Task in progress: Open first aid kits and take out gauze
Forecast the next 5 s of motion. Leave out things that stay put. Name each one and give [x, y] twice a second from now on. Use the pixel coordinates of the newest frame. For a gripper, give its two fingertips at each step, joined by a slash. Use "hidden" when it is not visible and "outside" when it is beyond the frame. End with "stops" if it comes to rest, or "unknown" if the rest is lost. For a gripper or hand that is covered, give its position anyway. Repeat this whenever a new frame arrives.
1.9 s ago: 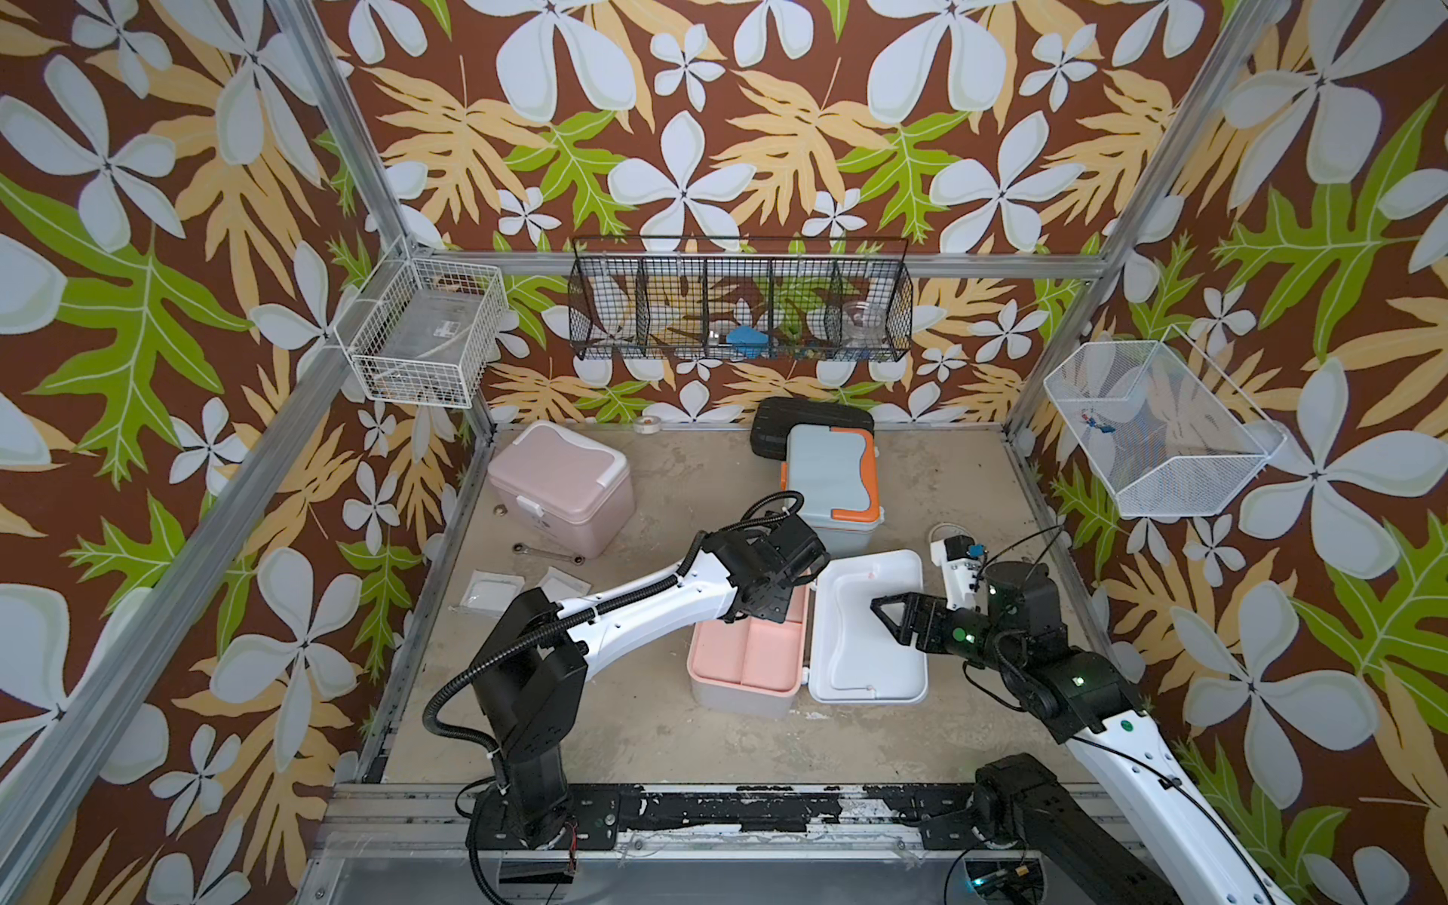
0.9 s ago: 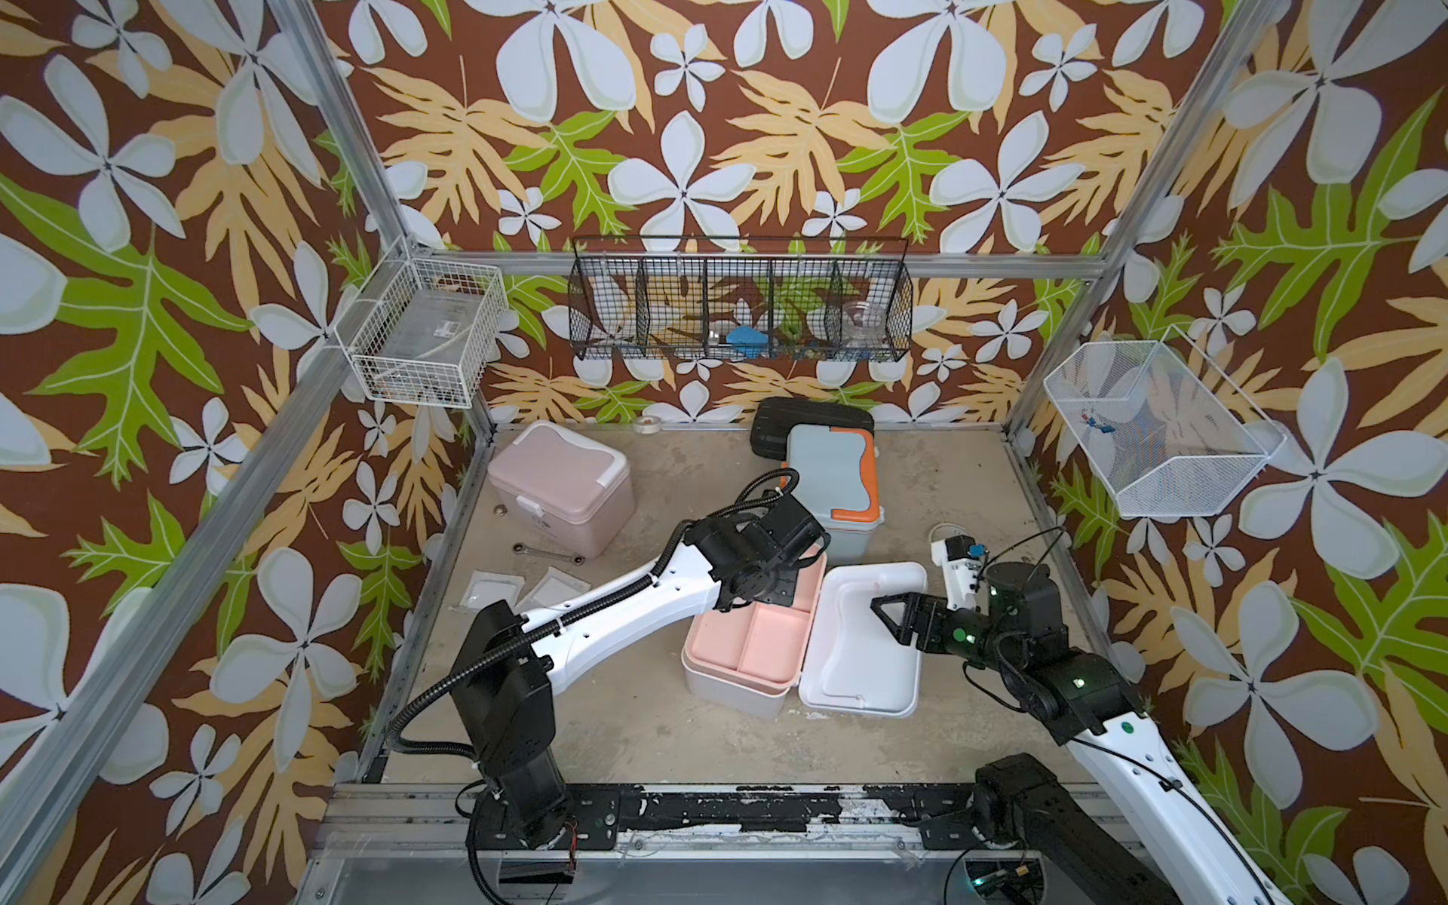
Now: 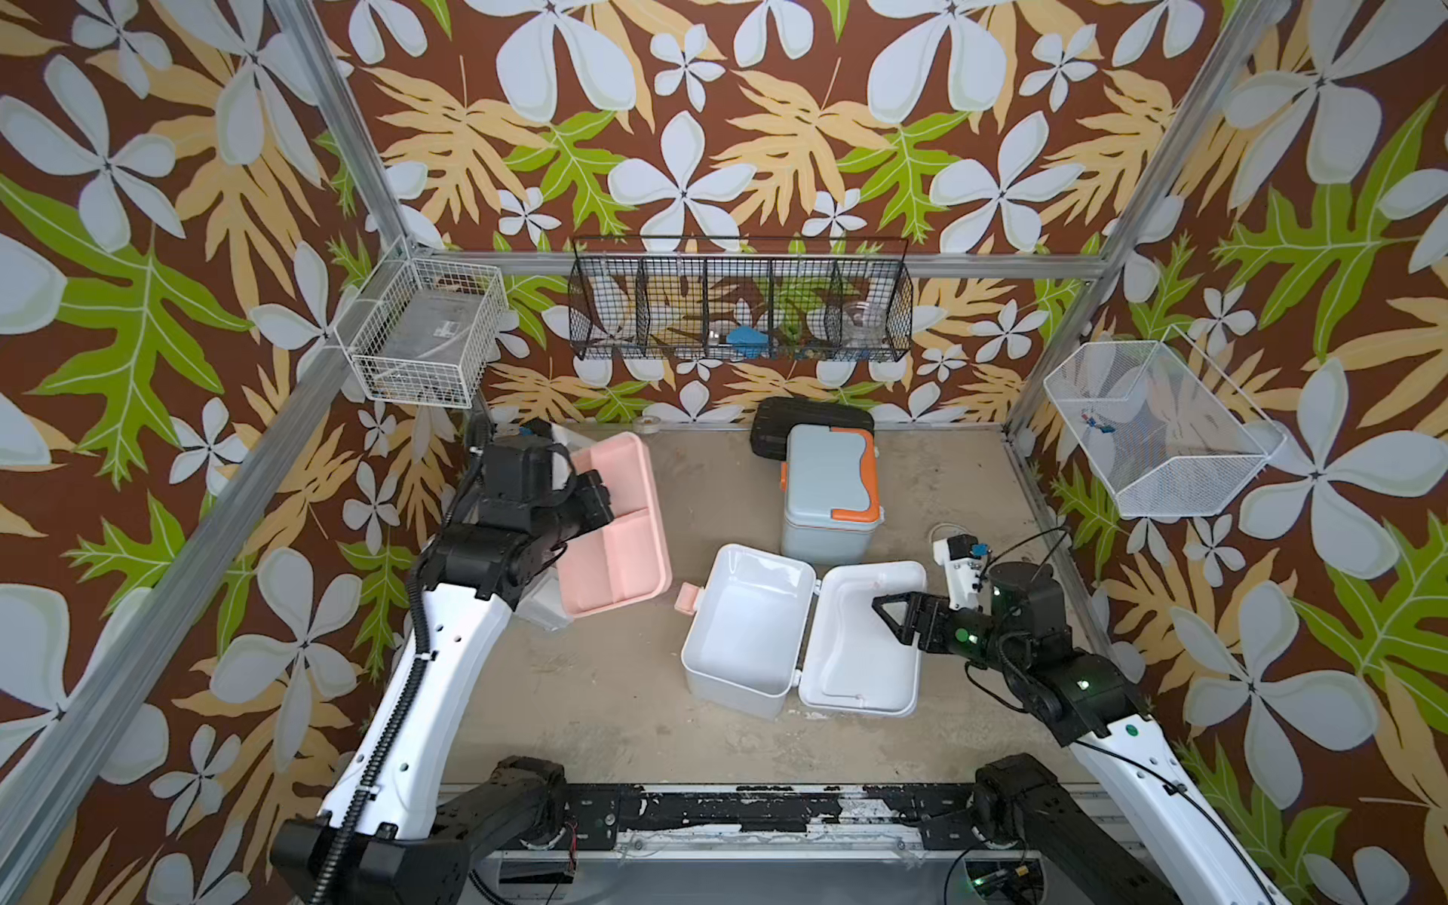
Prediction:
white first aid kit with pink handle: [803, 636] [803, 636] [803, 636] [803, 636] [803, 636] [803, 636] [803, 636] [806, 636] [819, 638] [831, 644] [821, 648]
pink divided tray: [604, 527] [582, 545] [700, 583] [744, 614] [750, 622] [749, 621] [748, 621] [749, 626] [769, 637] [798, 646] [803, 647]
robot's left gripper: [609, 494]/[611, 493] [574, 516]/[575, 515] [715, 540]/[717, 539] [757, 577]/[759, 578] [756, 593]/[758, 594] [757, 588]/[759, 589] [754, 593]/[756, 594] [754, 596]/[771, 598] [766, 609]/[796, 609] [797, 622]/[824, 616] [777, 599]/[808, 593]
robot's right gripper: [874, 602]/[905, 606] [874, 598]/[905, 602] [874, 601]/[905, 606] [872, 606]/[903, 610] [873, 603]/[904, 607] [873, 603]/[903, 608] [871, 604]/[902, 609] [871, 596]/[902, 600] [869, 581]/[898, 585] [862, 553]/[888, 555] [849, 556]/[870, 558]

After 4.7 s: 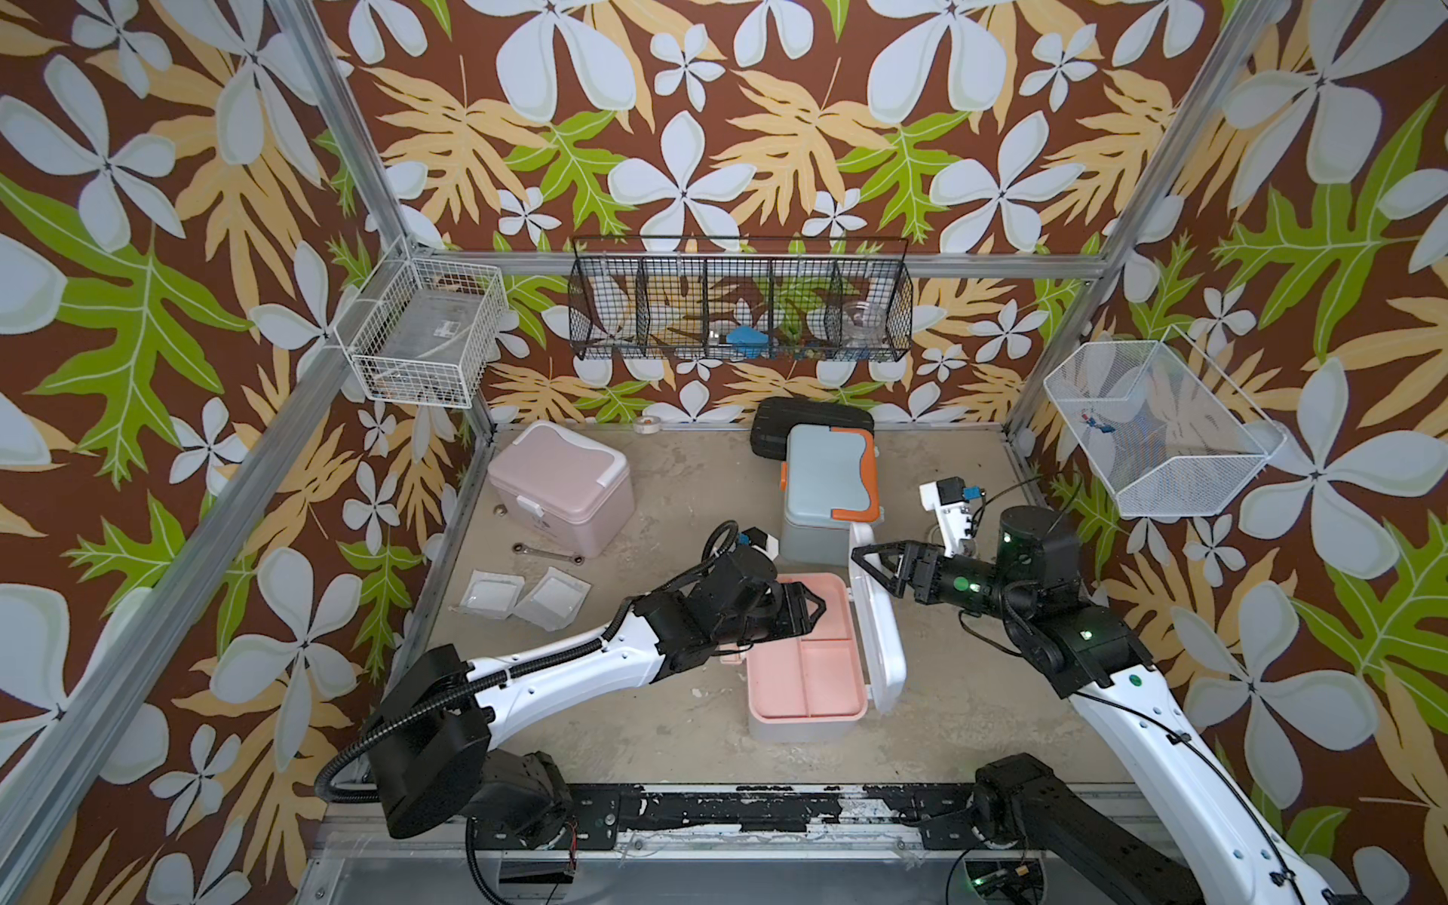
robot's left gripper: [794, 614]/[825, 607] [742, 581]/[776, 572] [698, 588]/[743, 576] [700, 626]/[739, 609] [714, 653]/[747, 633] [742, 648]/[768, 627] [740, 643]/[766, 622] [730, 635]/[761, 616] [726, 621]/[769, 610] [736, 630]/[783, 622] [738, 625]/[766, 622]
robot's right gripper: [854, 553]/[877, 555] [838, 573]/[857, 575] [808, 601]/[835, 600] [827, 589]/[863, 586] [832, 609]/[869, 604] [828, 623]/[864, 617] [828, 625]/[864, 619] [829, 626]/[865, 619] [836, 609]/[875, 602] [834, 622]/[873, 614] [832, 626]/[870, 619]

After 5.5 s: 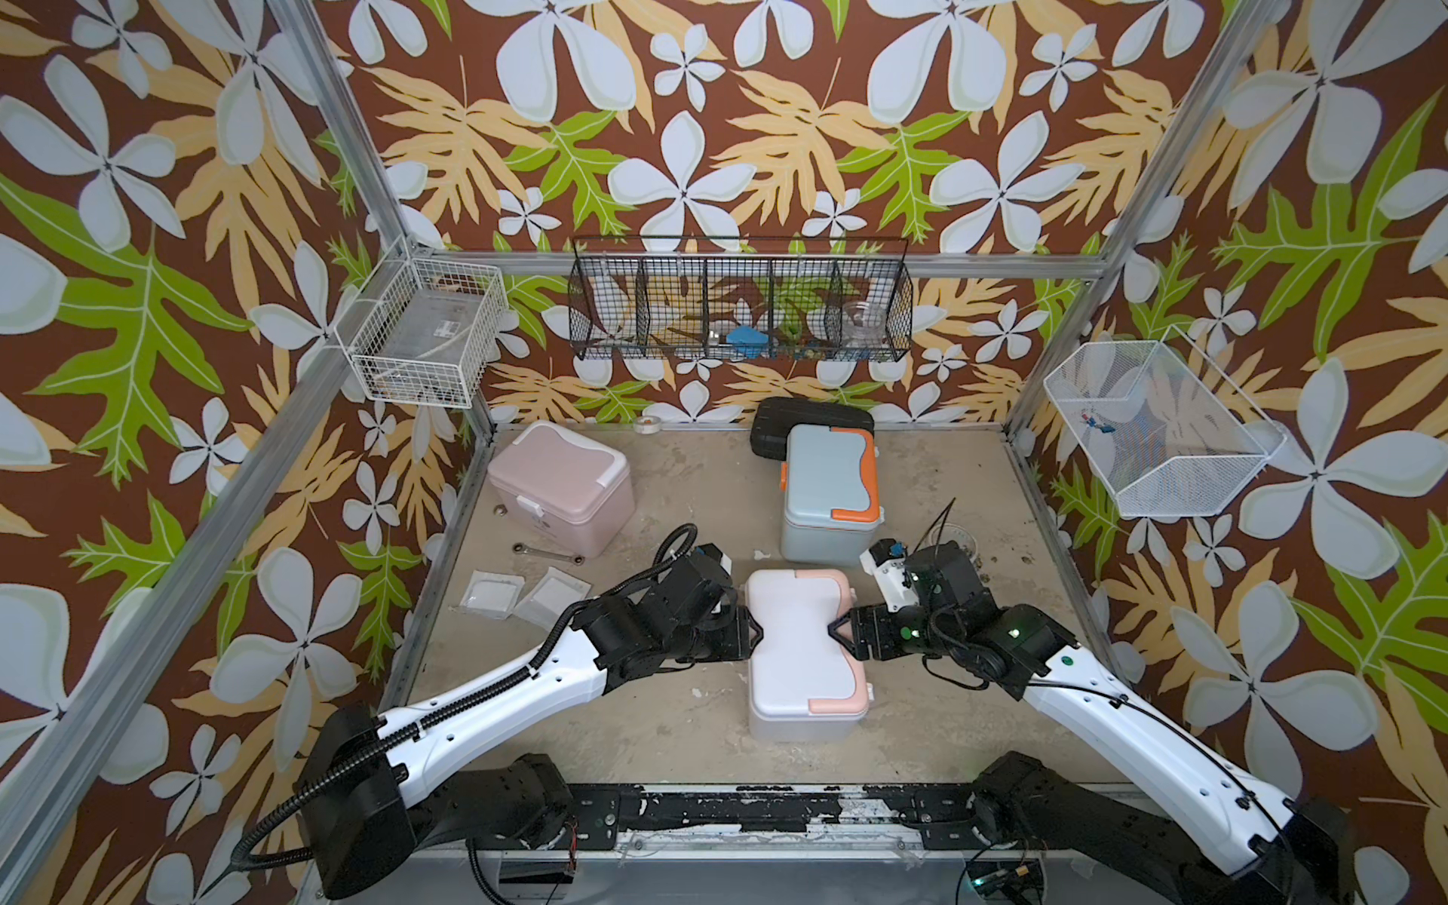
white first aid kit with pink handle: [806, 654] [806, 654] [814, 654] [823, 653] [830, 651] [840, 648] [868, 644] [919, 636] [914, 636] [914, 636] [949, 629]
robot's left gripper: [737, 638]/[763, 635] [735, 642]/[767, 639] [744, 650]/[776, 645] [762, 645]/[793, 639] [768, 637]/[804, 631] [752, 643]/[792, 638] [800, 662]/[838, 657] [870, 647]/[911, 645] [762, 618]/[809, 615] [722, 607]/[771, 602] [725, 609]/[775, 604]
robot's right gripper: [830, 630]/[867, 623] [828, 631]/[864, 625] [827, 633]/[863, 626] [831, 624]/[869, 621] [850, 615]/[894, 612] [864, 592]/[914, 590] [868, 588]/[918, 586] [881, 582]/[931, 583] [851, 598]/[889, 593] [805, 640]/[845, 630] [884, 600]/[926, 608]

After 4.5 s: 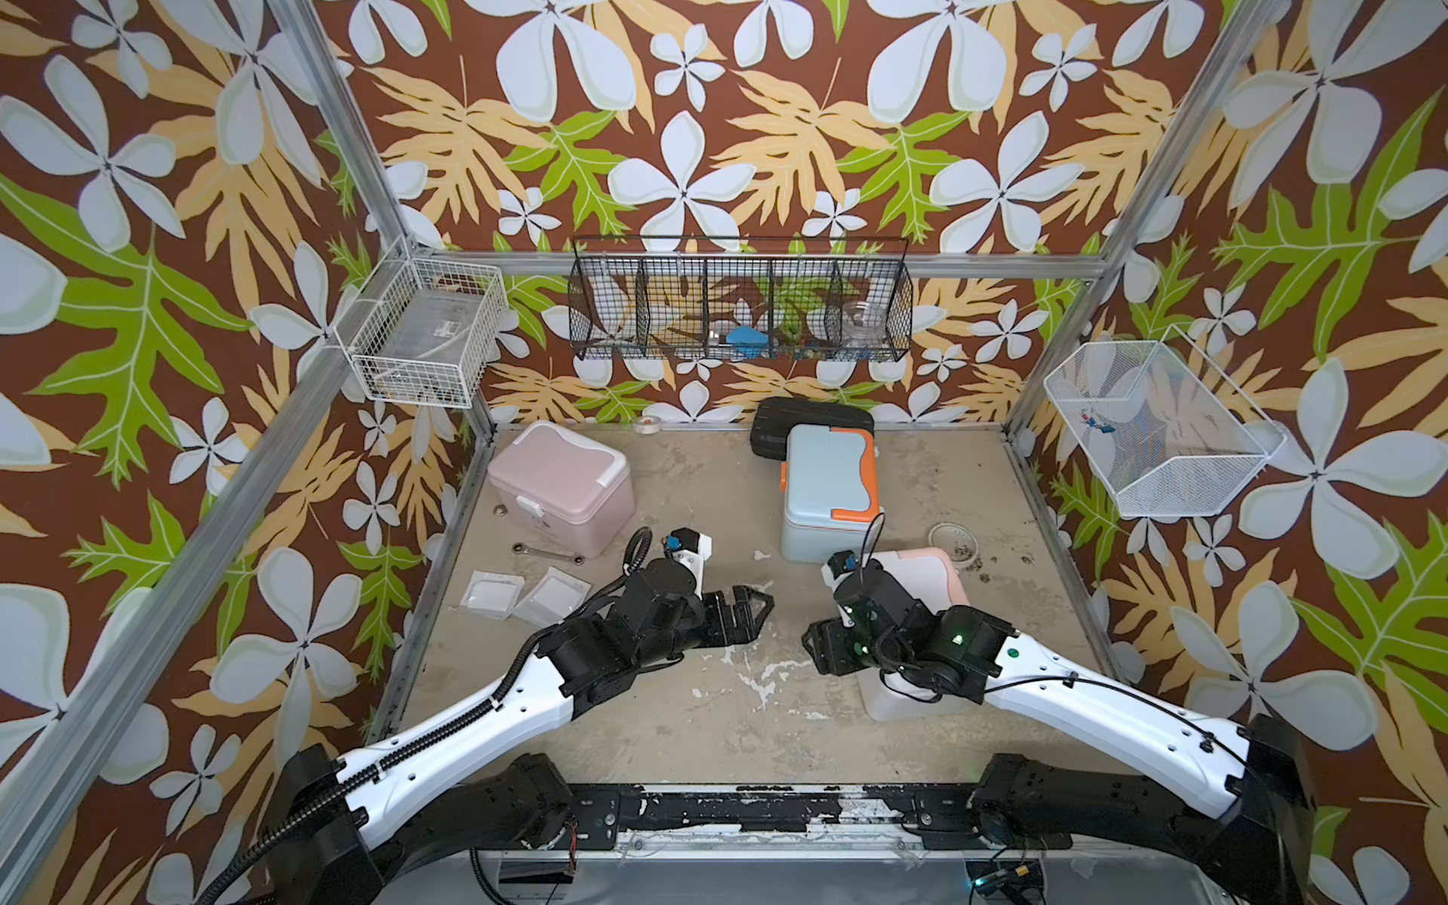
white first aid kit with pink handle: [914, 636] [949, 629] [984, 621] [995, 618] [995, 618] [1002, 615] [1010, 612] stops
blue first aid kit with orange handle: [830, 493] [830, 493] [830, 493] [830, 493] [825, 493] [813, 524] [799, 562] [796, 577] [799, 577] [810, 593] [814, 597]
robot's left gripper: [722, 607]/[771, 602] [725, 609]/[775, 604] [734, 569]/[785, 563] [756, 496]/[802, 486] [780, 510]/[821, 500] [773, 542]/[815, 532] [746, 605]/[786, 599] [720, 579]/[763, 571] [749, 596]/[791, 590] [759, 638]/[800, 634] [726, 593]/[769, 584]
robot's right gripper: [805, 640]/[845, 630] [884, 600]/[926, 608] [895, 553]/[937, 565] [859, 466]/[902, 480] [831, 462]/[868, 467] [816, 499]/[853, 501] [813, 595]/[850, 591] [829, 560]/[873, 560] [812, 561]/[852, 561] [825, 617]/[861, 615] [825, 574]/[870, 574]

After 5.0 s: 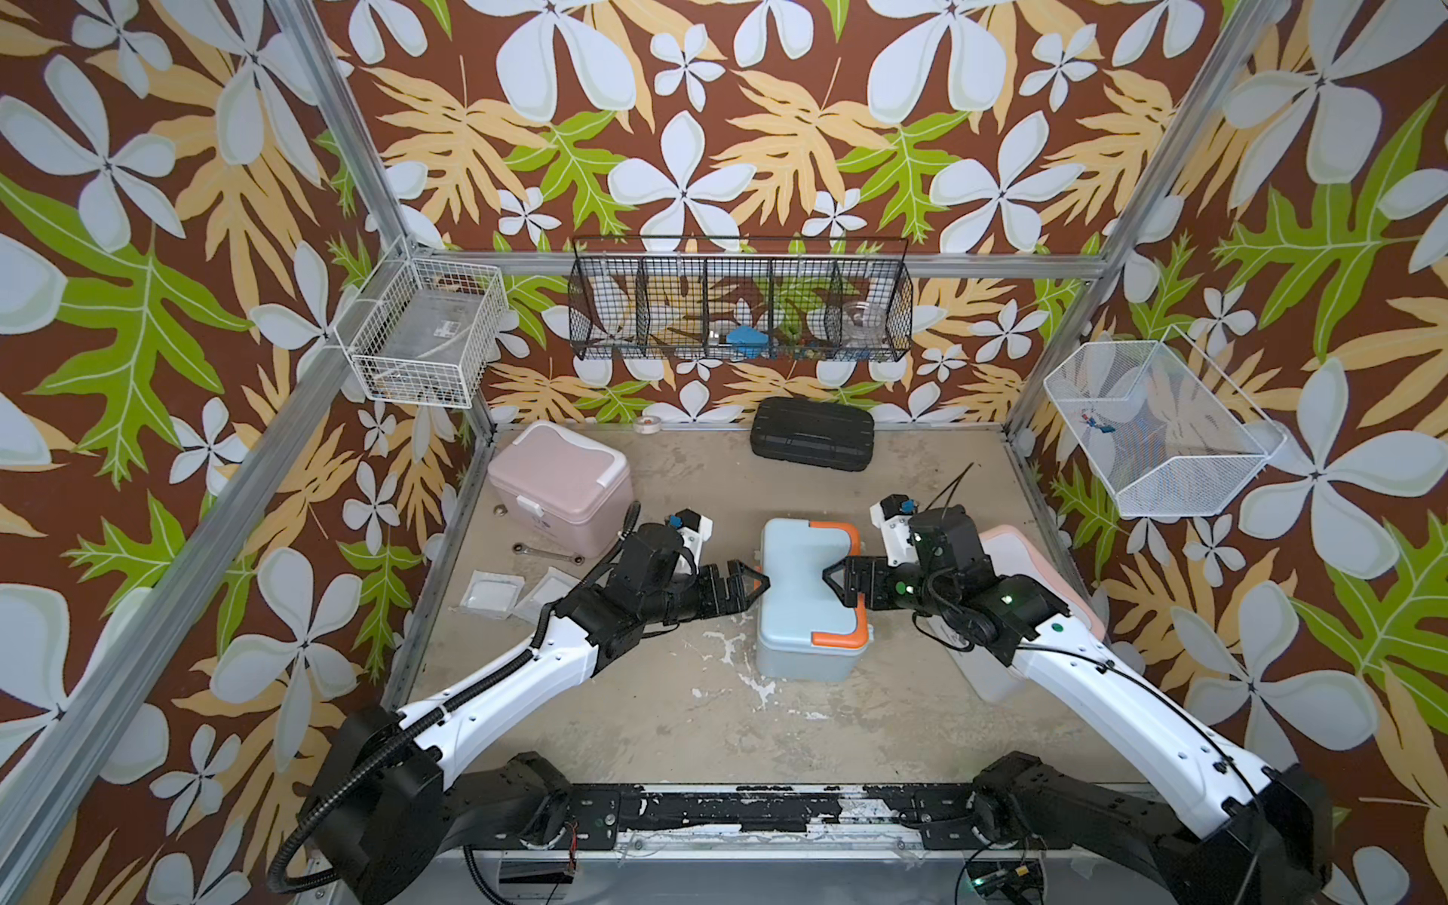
robot's left gripper: [726, 593]/[769, 584] [756, 588]/[786, 573] [759, 590]/[778, 573] [752, 596]/[771, 578] [745, 589]/[763, 572] [745, 601]/[763, 583] [752, 601]/[763, 581] [747, 595]/[760, 577] [733, 586]/[756, 569] [711, 592]/[753, 584] [692, 616]/[732, 610]

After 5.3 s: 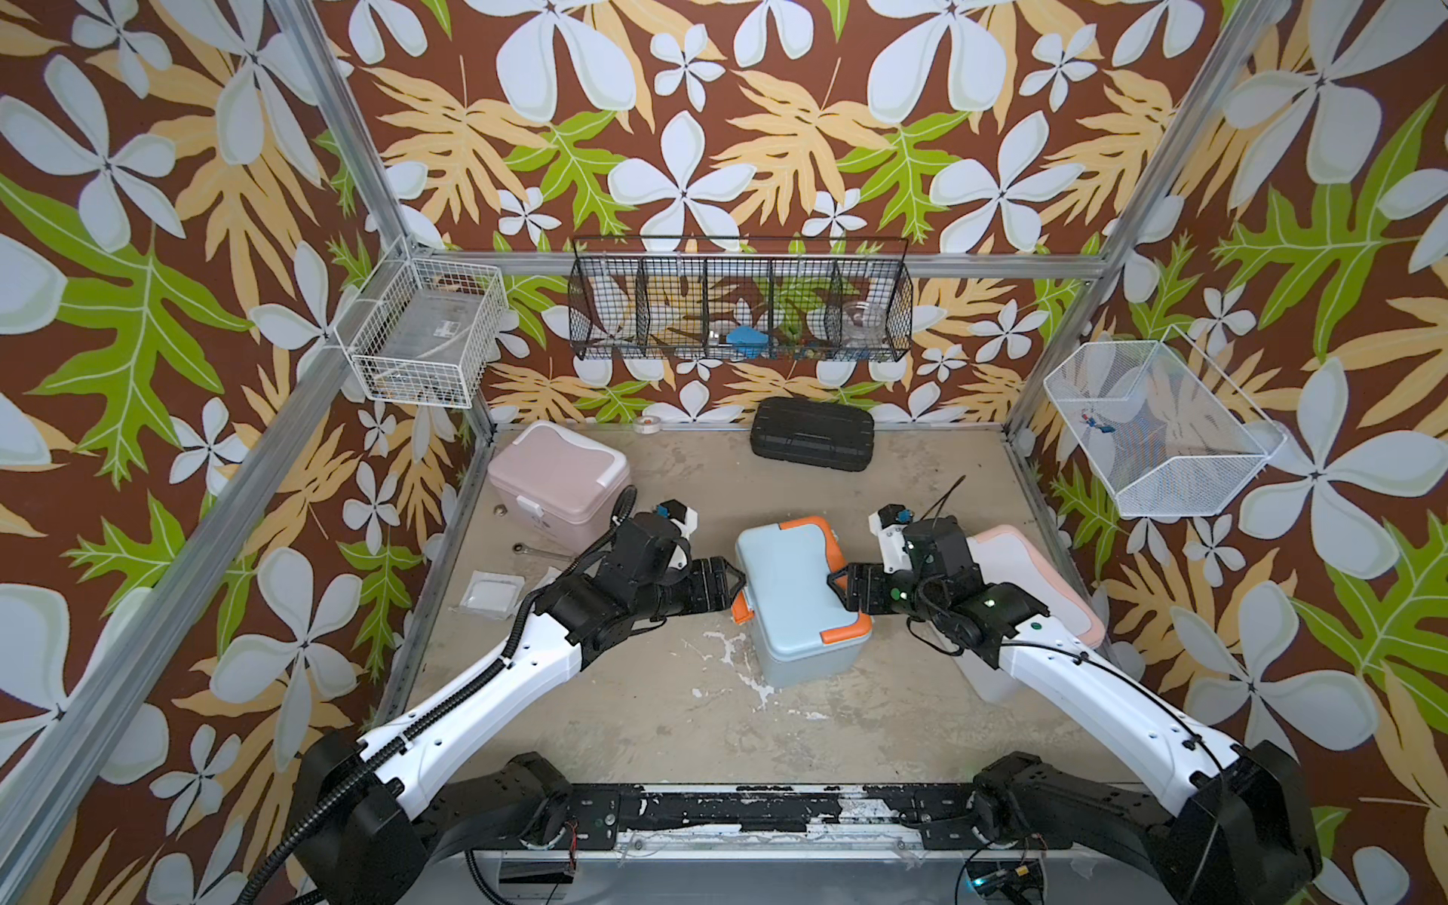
blue first aid kit with orange handle: [803, 600] [795, 606] [790, 611] [785, 608] [778, 604] [771, 600] [777, 601] [783, 602] stops
robot's left gripper: [706, 587]/[745, 581] [728, 596]/[765, 587] [731, 597]/[768, 588] [737, 595]/[775, 586] [740, 590]/[776, 579] [758, 563]/[789, 552] [823, 546]/[857, 536] [855, 549]/[893, 540] [840, 565]/[879, 559] [872, 566]/[913, 562] [851, 557]/[893, 558]
robot's right gripper: [831, 581]/[869, 581] [825, 622]/[853, 620] [827, 607]/[858, 606] [815, 606]/[845, 604] [801, 610]/[829, 611] [808, 570]/[847, 570] [854, 545]/[894, 549] [865, 539]/[903, 544] [862, 544]/[901, 548] [881, 541]/[927, 552] [876, 539]/[920, 548]

